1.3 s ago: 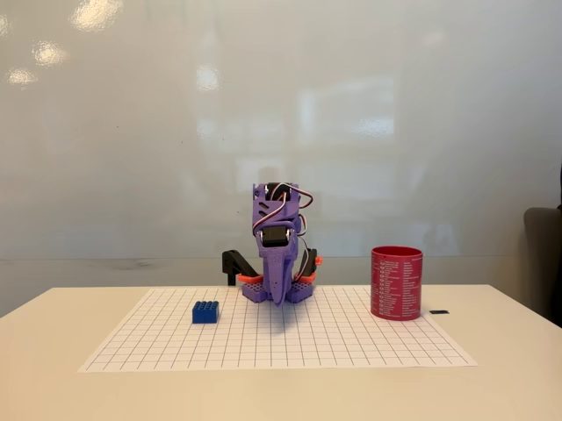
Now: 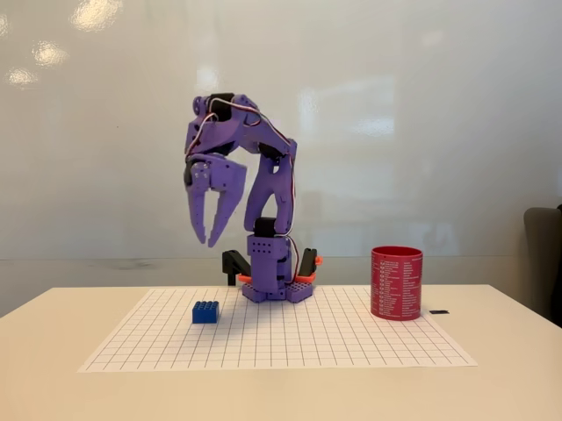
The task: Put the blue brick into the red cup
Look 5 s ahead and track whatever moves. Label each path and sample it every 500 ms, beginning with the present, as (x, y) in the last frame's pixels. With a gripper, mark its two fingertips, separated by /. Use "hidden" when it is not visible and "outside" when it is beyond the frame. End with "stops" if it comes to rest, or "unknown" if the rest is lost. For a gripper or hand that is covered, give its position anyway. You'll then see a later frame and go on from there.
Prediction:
blue brick: (205, 312) (205, 312) (205, 312) (205, 312) (205, 312) (205, 312) (205, 312) (198, 298) (184, 275) (218, 227) (291, 178)
gripper: (209, 246)/(209, 246) (195, 271)/(195, 271) (192, 283)/(192, 283) (208, 291)/(208, 291) (217, 294)/(214, 294) (225, 291)/(159, 301) (235, 304)/(180, 319) (236, 310)/(219, 314) (219, 300)/(201, 303) (185, 227)/(167, 222) (296, 188)/(291, 177)

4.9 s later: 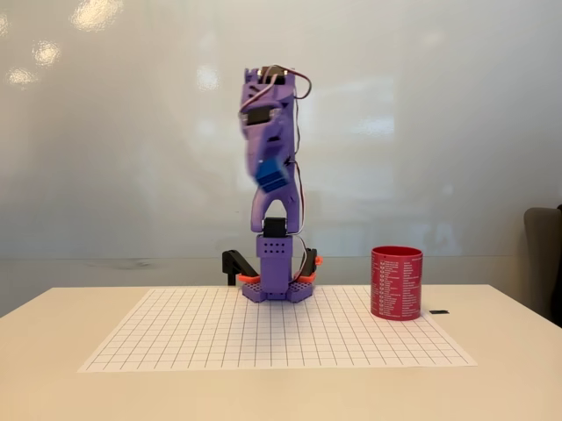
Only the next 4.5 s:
blue brick: (270, 175) (374, 192) (390, 213) (400, 226) hidden hidden hidden hidden hidden hidden
gripper: (271, 193)/(263, 183) (366, 210)/(375, 204) (385, 238)/(400, 236) (384, 247)/(401, 246) (382, 248)/(415, 247) (386, 247)/(386, 247) (324, 204)/(324, 204) (251, 153)/(251, 153) (270, 264)/(270, 264) (283, 308)/(283, 308)

